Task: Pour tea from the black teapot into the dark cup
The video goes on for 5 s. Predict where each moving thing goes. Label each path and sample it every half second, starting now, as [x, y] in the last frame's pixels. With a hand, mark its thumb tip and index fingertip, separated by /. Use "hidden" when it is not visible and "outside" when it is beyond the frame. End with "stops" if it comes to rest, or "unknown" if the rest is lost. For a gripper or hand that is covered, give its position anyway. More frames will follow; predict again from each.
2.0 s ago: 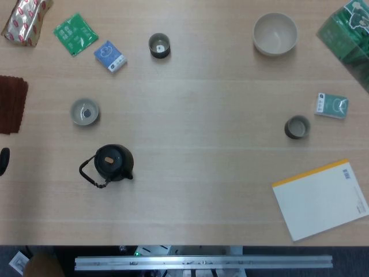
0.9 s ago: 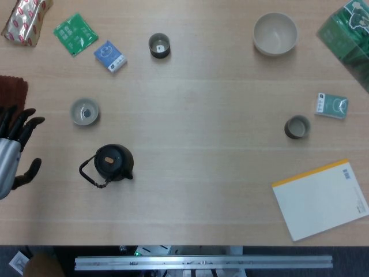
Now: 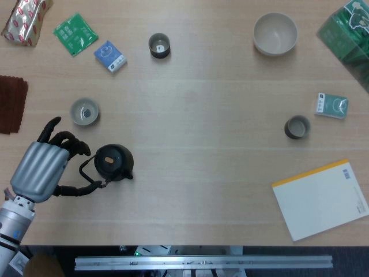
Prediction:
left robot hand: [100, 183]/[89, 154] [112, 190]/[99, 163] [118, 196]/[105, 171] [121, 200]/[109, 178] [119, 200]/[107, 179] [116, 201]/[104, 181] [114, 204]/[101, 182] [114, 205]/[100, 183] [112, 208]/[99, 186] [114, 210]/[99, 190] [121, 206]/[98, 193]

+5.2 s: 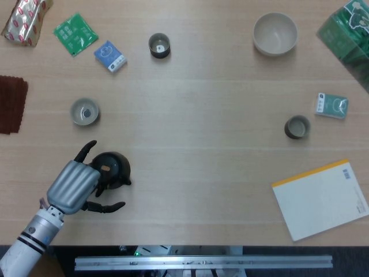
black teapot: [110, 171] [101, 166] [91, 159] [87, 153] [84, 150] [79, 147] [77, 147] [75, 151] [72, 153] [69, 155] [68, 155]
left robot hand: [124, 204]/[97, 194] [118, 183]/[88, 183] [110, 162]/[78, 171] [100, 152]/[73, 162] [93, 147]/[72, 160] [89, 145]/[72, 159] [86, 145]/[70, 160] [83, 148]/[67, 163] [80, 150]/[64, 165] [76, 151]/[60, 167] [75, 152]/[58, 168]
right robot hand: outside outside outside outside outside outside [368, 145]/[366, 108] [351, 143]/[339, 105] [331, 143]/[313, 107] [313, 143]/[293, 110] [305, 138]/[287, 111]

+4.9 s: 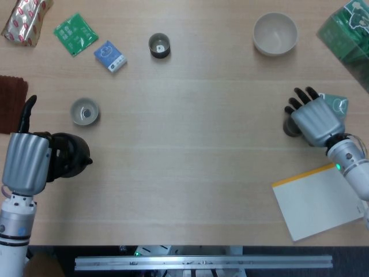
black teapot: [68, 155] [67, 156] [68, 156] [67, 158] [64, 162] [61, 164] [59, 164] [58, 164] [59, 160] [78, 152] [101, 143]
dark cup: [295, 125] [291, 126] [257, 125] [210, 130] [181, 141] [175, 143] stops
left robot hand: [75, 152]/[58, 167] [74, 152]/[58, 168] [75, 152]/[58, 168] [75, 156]/[58, 172] [72, 160]/[55, 176] [69, 162]/[52, 178] [67, 163]/[50, 179] [65, 163]/[49, 178] [67, 158]/[51, 174] [88, 151]/[71, 165] [114, 142]/[99, 154]
right robot hand: [305, 138]/[287, 110] [298, 137]/[282, 112] [265, 136]/[248, 110] [218, 140]/[198, 115] [187, 150]/[167, 127] [180, 153]/[158, 132] [179, 153]/[156, 132] [175, 154]/[149, 127] [189, 138]/[161, 109] [264, 115]/[230, 77] [325, 123]/[298, 79]

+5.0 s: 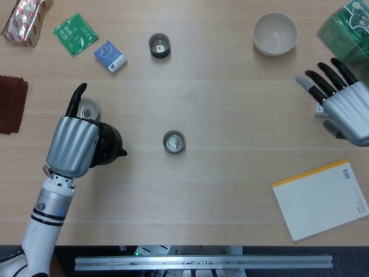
black teapot: [101, 143] [108, 135] [116, 128] [128, 126] [138, 126] [144, 125] [144, 123] [144, 123] [145, 123] [144, 122] [142, 122]
left robot hand: [114, 142]/[99, 154] [124, 134]/[108, 145] [135, 127]/[117, 138] [149, 126]/[133, 137] [161, 128]/[144, 137] [168, 128]/[151, 137] [170, 130]/[153, 138] [170, 132]/[153, 139] [171, 133]/[154, 140] [170, 132]/[153, 139] [168, 132]/[152, 138]

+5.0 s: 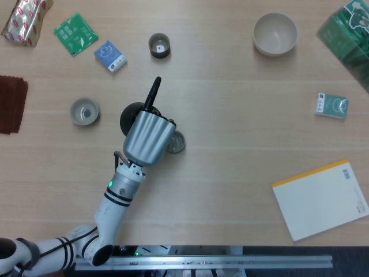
black teapot: [142, 122] [143, 123] [142, 127] [117, 131] [107, 145] [108, 154] stops
left robot hand: [168, 132]/[152, 138] [169, 130]/[152, 138] [165, 128]/[148, 139] [131, 128]/[114, 140] [119, 141]/[102, 153] [118, 149]/[103, 160] [120, 151]/[107, 158] [119, 151]/[110, 151] [120, 150]/[114, 145] [124, 150]/[120, 138] [130, 151]/[127, 126]

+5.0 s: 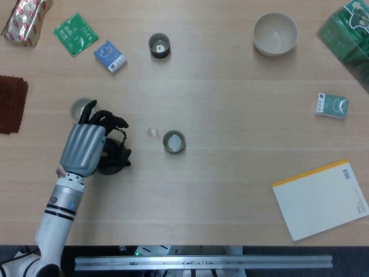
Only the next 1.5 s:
left robot hand: [130, 151]/[127, 126] [84, 145]/[91, 112] [41, 142]/[41, 117] [26, 154]/[24, 128]

